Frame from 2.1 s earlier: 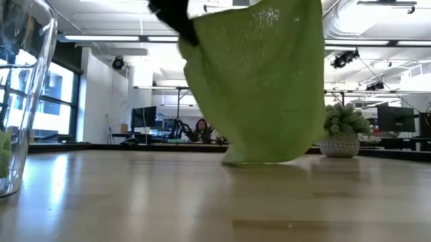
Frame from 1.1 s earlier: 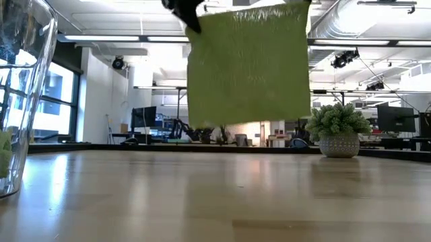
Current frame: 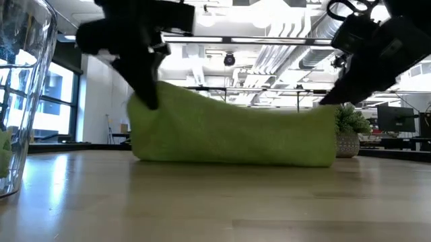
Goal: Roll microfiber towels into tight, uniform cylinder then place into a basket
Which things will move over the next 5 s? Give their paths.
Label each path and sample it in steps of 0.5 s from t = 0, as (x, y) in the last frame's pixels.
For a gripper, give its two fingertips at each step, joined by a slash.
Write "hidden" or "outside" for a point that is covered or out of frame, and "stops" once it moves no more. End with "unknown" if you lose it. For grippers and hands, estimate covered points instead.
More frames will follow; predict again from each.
green microfiber towel: (229, 133) (222, 140) (216, 144) (210, 148) (207, 149) (207, 149) (202, 150) (198, 151) (200, 155) stops
left gripper: (153, 110)/(158, 107) (142, 116)/(148, 113) (150, 128)/(155, 126) (154, 135)/(159, 133) (157, 138)/(162, 136) (162, 138)/(166, 136) (156, 138)/(160, 136) (151, 138)/(155, 136) (139, 141)/(143, 140) (140, 143)/(144, 142) (149, 140)/(152, 138)
right gripper: (319, 105)/(321, 101) (307, 120)/(308, 117) (290, 124)/(290, 120) (282, 132)/(281, 128) (277, 135)/(275, 131) (275, 135)/(274, 131) (273, 143)/(272, 140) (270, 151)/(269, 148) (269, 152)/(269, 149) (267, 151)/(267, 148) (267, 145)/(264, 140)

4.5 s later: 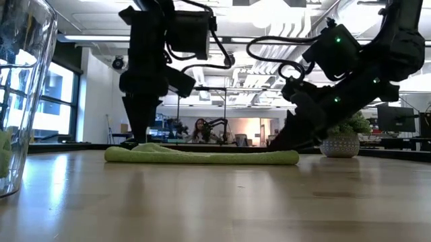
green microfiber towel: (200, 155) (200, 156) (201, 157) (201, 158) (203, 160) (236, 162) (237, 162) (244, 161) (250, 161) (251, 161) (254, 161)
left gripper: (140, 143)/(144, 142) (149, 140)/(152, 138) (157, 137)/(161, 135) (146, 147)/(150, 145) (147, 162)/(152, 160) (218, 124)/(222, 121) (202, 135)/(206, 133) (195, 149)/(199, 147) (193, 152)/(202, 148) (189, 155)/(205, 146) (197, 160)/(214, 147)
right gripper: (267, 151)/(267, 148) (267, 145)/(264, 140) (266, 139)/(261, 132) (263, 138)/(256, 130) (271, 159)/(263, 153) (255, 128)/(250, 120) (269, 147)/(265, 141) (277, 159)/(275, 155) (292, 156)/(286, 150) (311, 164)/(298, 153) (312, 167)/(300, 154)

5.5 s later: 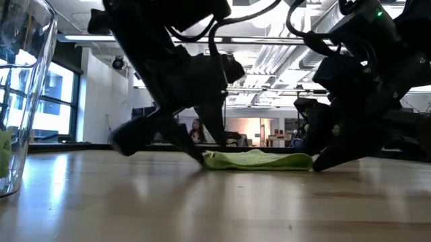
green microfiber towel: (257, 161) (258, 161) (246, 157) (230, 152) (222, 156) (220, 159) (227, 159) (217, 159) (208, 159) stops
left gripper: (205, 166)/(224, 149) (210, 169)/(220, 155) (209, 155)/(217, 150) (183, 150)/(189, 147) (175, 156)/(181, 153) (173, 160)/(179, 158) (181, 160)/(187, 158) (172, 147)/(177, 145) (144, 109)/(149, 108) (131, 69)/(135, 67) (168, 85)/(172, 83)
right gripper: (314, 170)/(302, 154) (305, 169)/(304, 157) (306, 167)/(302, 161) (279, 145)/(275, 139) (272, 144)/(268, 139) (267, 145)/(264, 140) (267, 149)/(264, 144) (263, 146)/(260, 142) (249, 130)/(245, 126) (264, 114)/(260, 110) (263, 122)/(259, 119)

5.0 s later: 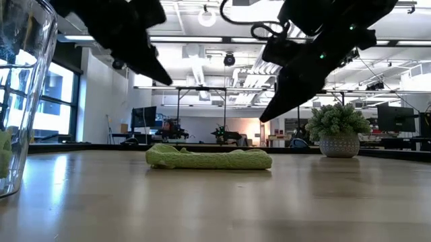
green microfiber towel: (208, 159) (208, 159) (208, 159) (210, 159) (214, 159) (219, 159) (221, 159) (222, 159) (224, 156) (212, 153) (206, 146)
left gripper: (168, 85)/(172, 83) (158, 131)/(169, 124) (137, 162)/(161, 146) (141, 161)/(165, 144) (151, 164)/(168, 147) (161, 167)/(171, 150) (169, 169)/(175, 154) (172, 169)/(177, 160) (171, 166)/(177, 161) (161, 157)/(168, 152) (141, 158)/(146, 156)
right gripper: (263, 122)/(259, 119) (259, 127)/(253, 124) (262, 136)/(252, 132) (269, 140)/(256, 136) (272, 152)/(260, 145) (276, 165)/(264, 154) (275, 169)/(267, 158) (271, 164)/(269, 156) (271, 154)/(267, 149) (261, 160)/(257, 155) (254, 159)/(250, 154)

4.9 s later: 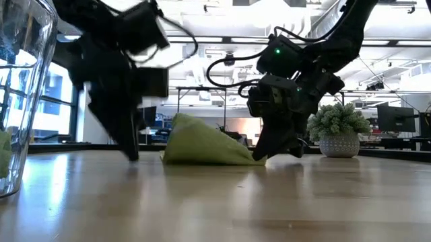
green microfiber towel: (207, 146) (201, 147) (199, 149) (201, 151) (204, 151) (199, 154) stops
left gripper: (133, 161)/(137, 159) (174, 147)/(179, 144) (196, 146)/(200, 143) (186, 147)/(190, 144) (190, 141)/(194, 137) (178, 162)/(182, 159) (158, 165)/(164, 160) (154, 164)/(160, 159) (165, 161)/(170, 157) (166, 161)/(171, 157) (166, 157)/(172, 153)
right gripper: (257, 161)/(253, 156) (244, 151)/(240, 147) (238, 148)/(234, 144) (238, 150)/(235, 146) (242, 154)/(238, 149) (240, 153)/(237, 149) (253, 125)/(248, 122) (256, 116)/(247, 113) (249, 133)/(236, 128) (247, 148)/(236, 141) (244, 160)/(235, 152)

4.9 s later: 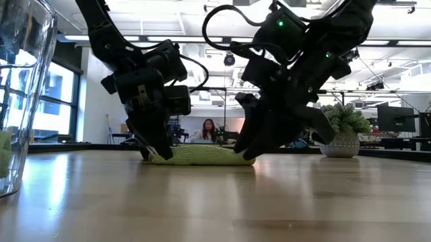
green microfiber towel: (201, 155) (199, 153) (197, 151) (205, 152) (208, 155) (207, 154) (205, 153) (205, 154) (206, 152) (211, 151) (214, 152)
left gripper: (167, 161)/(172, 157) (164, 144)/(169, 141) (161, 127)/(166, 125) (178, 138)/(186, 131) (186, 158)/(190, 147) (184, 156)/(188, 151) (182, 155)/(187, 153) (184, 155)/(188, 153) (187, 150)/(191, 147) (184, 119)/(193, 117) (184, 137)/(192, 132)
right gripper: (246, 159)/(236, 152) (239, 160)/(232, 155) (232, 161)/(228, 157) (234, 158)/(230, 154) (236, 157)/(232, 154) (244, 152)/(237, 147) (249, 151)/(241, 144) (246, 161)/(241, 154) (247, 160)/(243, 155) (250, 160)/(245, 155) (252, 160)/(245, 155)

